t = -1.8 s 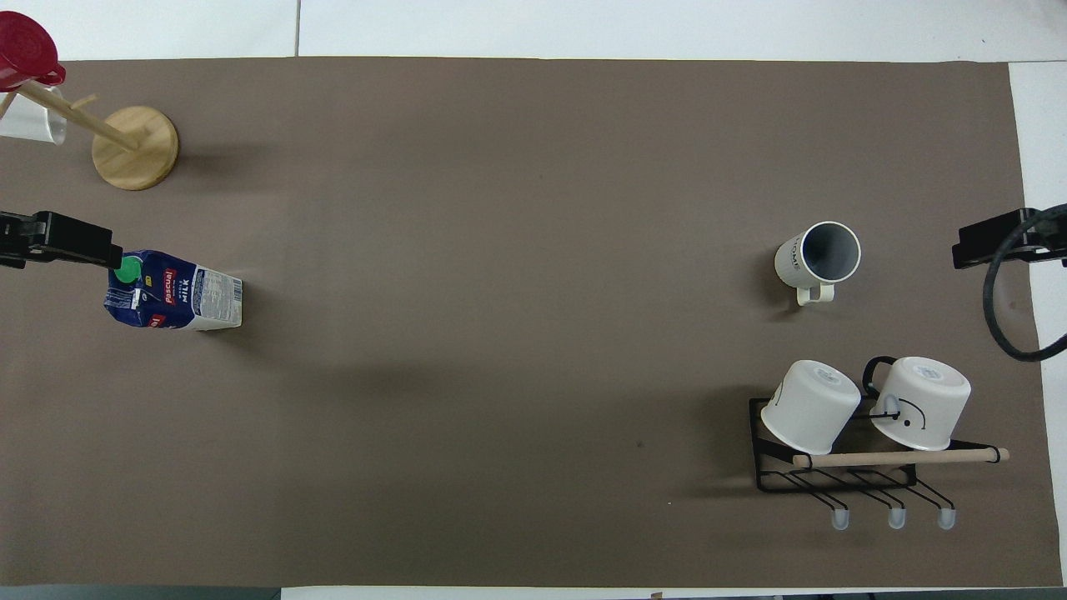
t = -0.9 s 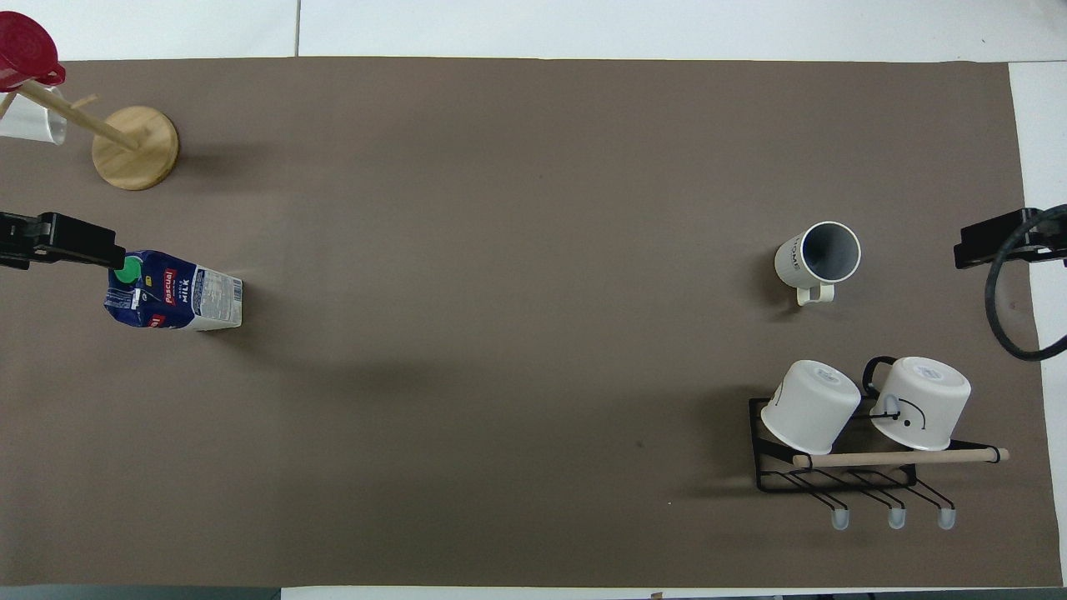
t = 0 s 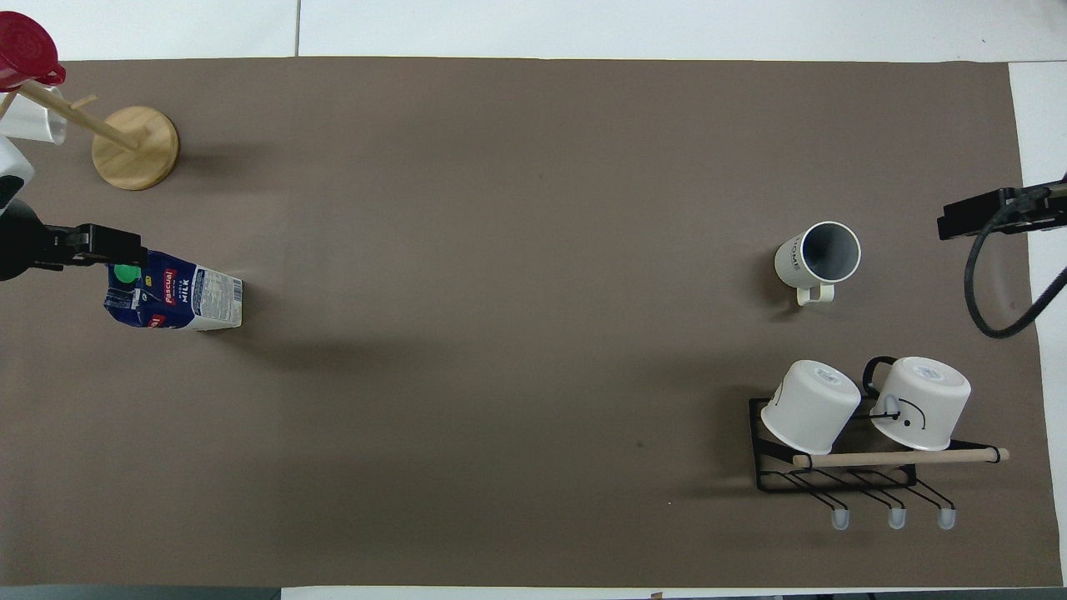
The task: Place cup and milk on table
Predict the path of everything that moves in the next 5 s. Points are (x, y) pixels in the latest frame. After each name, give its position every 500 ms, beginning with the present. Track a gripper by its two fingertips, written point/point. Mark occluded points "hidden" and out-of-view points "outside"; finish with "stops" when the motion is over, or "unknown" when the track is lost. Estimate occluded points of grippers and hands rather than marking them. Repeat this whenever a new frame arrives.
blue milk carton: (173, 292) (173, 292) (173, 292) (175, 289) (171, 284) (151, 287) (117, 284) (110, 281) (143, 277) (277, 269) (433, 273)
white cup with grey interior: (817, 260) (817, 260) (817, 260) (817, 260) (816, 263) (809, 246) (700, 245) (629, 266) (612, 284) stops
robot's left gripper: (137, 255)/(57, 259) (154, 265)/(81, 272) (172, 275)/(102, 284) (164, 269)/(114, 277) (152, 265)/(122, 270) (130, 272)/(98, 277) (88, 263)/(53, 268) (88, 256)/(52, 259) (108, 255)/(70, 256) (270, 234)/(236, 240) (434, 250)/(403, 258)
robot's right gripper: (1046, 219)/(949, 228) (945, 190)/(880, 215) (900, 223)/(844, 251) (875, 231)/(831, 255) (858, 239)/(836, 251) (859, 232)/(856, 233) (723, 220)/(720, 222) (651, 256)/(648, 258) (640, 268)/(637, 270) (634, 271)/(631, 273) (688, 233)/(638, 250)

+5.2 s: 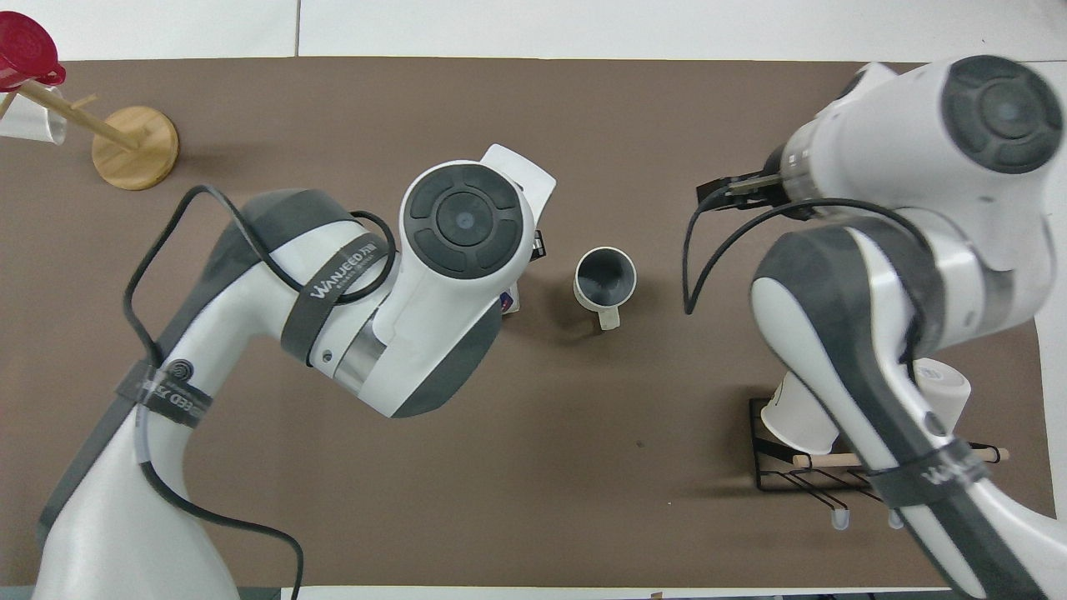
blue milk carton: (493, 277) hidden hidden hidden hidden (522, 275) stops
robot's left gripper: (493, 256)/(463, 264) (542, 267)/(512, 274) (544, 263)/(515, 270) (537, 264)/(508, 270) (557, 253)/(486, 269) (438, 231)/(360, 251) (259, 228)/(177, 239) (150, 236)/(65, 245) (96, 244)/(4, 255) (102, 259)/(11, 270) (105, 269)/(15, 280)
robot's right gripper: (782, 194)/(708, 205) (998, 215)/(906, 208) outside/(991, 244) outside/(984, 244) outside/(975, 245) (1062, 249)/(961, 247) stops

